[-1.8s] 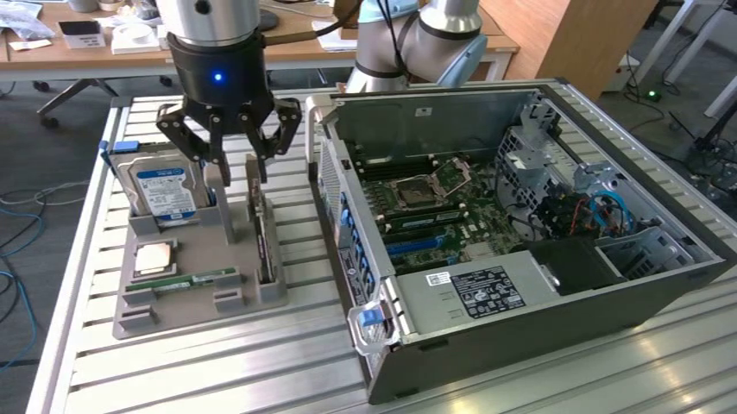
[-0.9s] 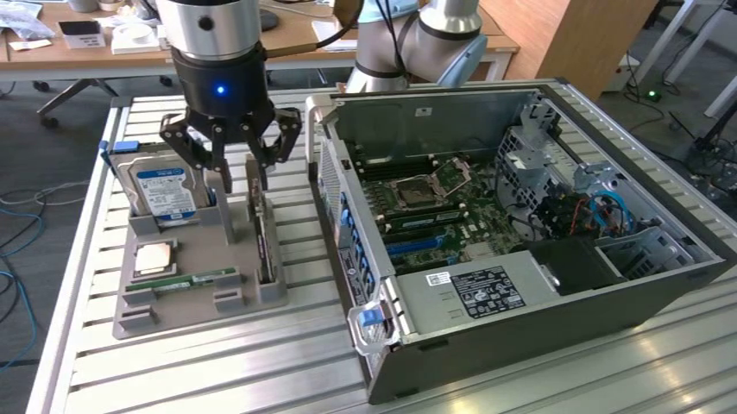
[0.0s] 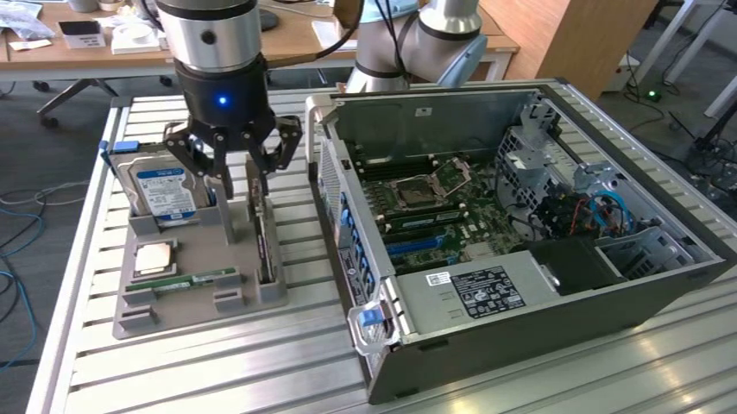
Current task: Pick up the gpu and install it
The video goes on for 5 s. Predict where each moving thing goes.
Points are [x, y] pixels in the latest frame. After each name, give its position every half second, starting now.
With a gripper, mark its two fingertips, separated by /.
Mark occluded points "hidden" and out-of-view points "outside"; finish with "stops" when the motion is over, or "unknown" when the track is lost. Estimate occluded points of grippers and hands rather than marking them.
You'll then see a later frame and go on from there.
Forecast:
gripper: [264, 192]/[232, 195] [264, 195]/[232, 198] [265, 198]/[233, 201] [265, 199]/[233, 202] [267, 199]/[236, 202] [268, 201]/[236, 204] [269, 204]/[238, 207] [271, 206]/[240, 209] [271, 208]/[241, 211] stops

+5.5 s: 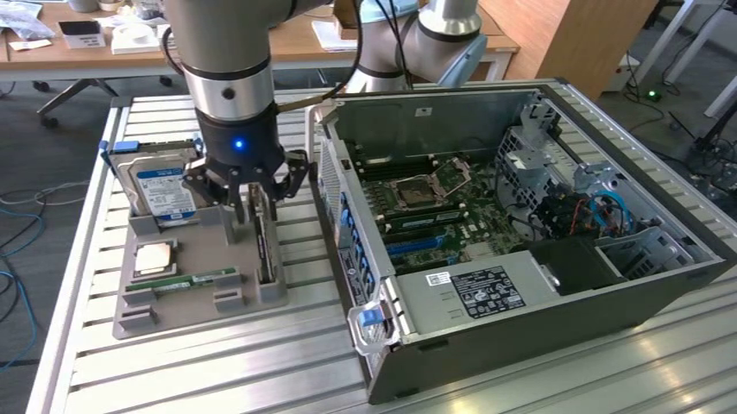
gripper: [272, 216]/[243, 219] [273, 219]/[243, 222] [274, 221]/[244, 224] [274, 224]/[245, 228] [275, 228]/[246, 231] [275, 230]/[246, 233] [275, 232]/[247, 235] stops

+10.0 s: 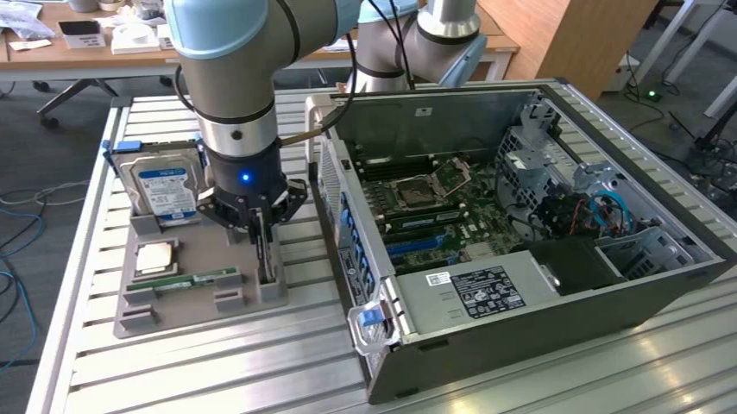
graphics card: [260, 238] [260, 238] [260, 238] [261, 238] [261, 238] [261, 237] [260, 236] [260, 232] [259, 227] [258, 220] [257, 213]
gripper: [268, 238]/[255, 239] [268, 238]/[255, 239] [268, 238]/[255, 240] [267, 238]/[255, 240] [267, 238]/[255, 240] [267, 238]/[255, 240] [267, 236]/[255, 238] [266, 231]/[254, 233] [266, 225]/[253, 227] [265, 218]/[252, 220] [263, 209]/[250, 211]

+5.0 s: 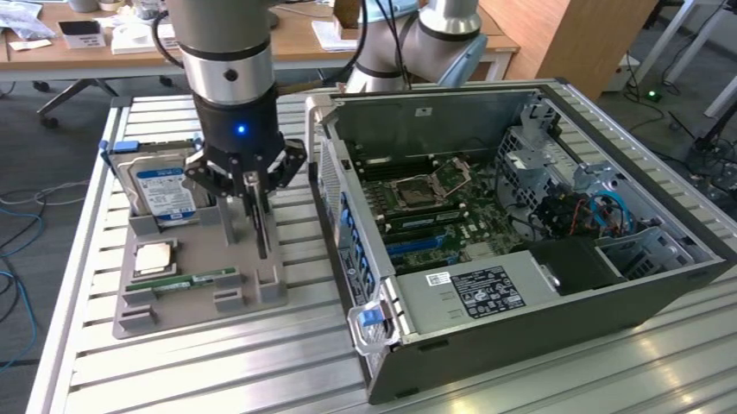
graphics card: [257, 213] [255, 204] [254, 194] [253, 185] [252, 176] [250, 167] [249, 158] [248, 149] [247, 140] [246, 131] [245, 123]
gripper: [263, 209]/[250, 211] [262, 200]/[249, 202] [261, 190]/[247, 192] [260, 180]/[245, 182] [258, 170]/[244, 172] [257, 161]/[242, 163] [256, 152]/[241, 154] [255, 142]/[239, 144] [254, 132]/[237, 134] [252, 120]/[235, 122] [251, 112]/[234, 114]

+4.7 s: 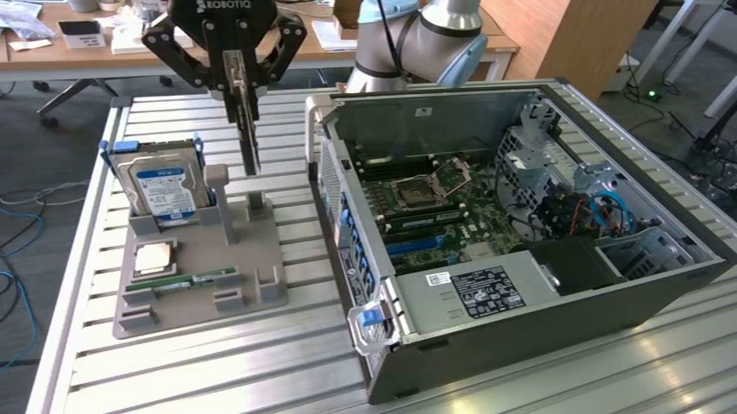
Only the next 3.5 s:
graphics card: [245, 127] [244, 121] [245, 118] [246, 118] [256, 118] [265, 117] [275, 115] [288, 114]
gripper: [252, 116]/[235, 118] [251, 110]/[234, 112] [251, 109]/[234, 111] [252, 109]/[235, 111] [259, 109]/[242, 110] [268, 108]/[251, 110] [279, 107]/[262, 109] [291, 106]/[275, 108]

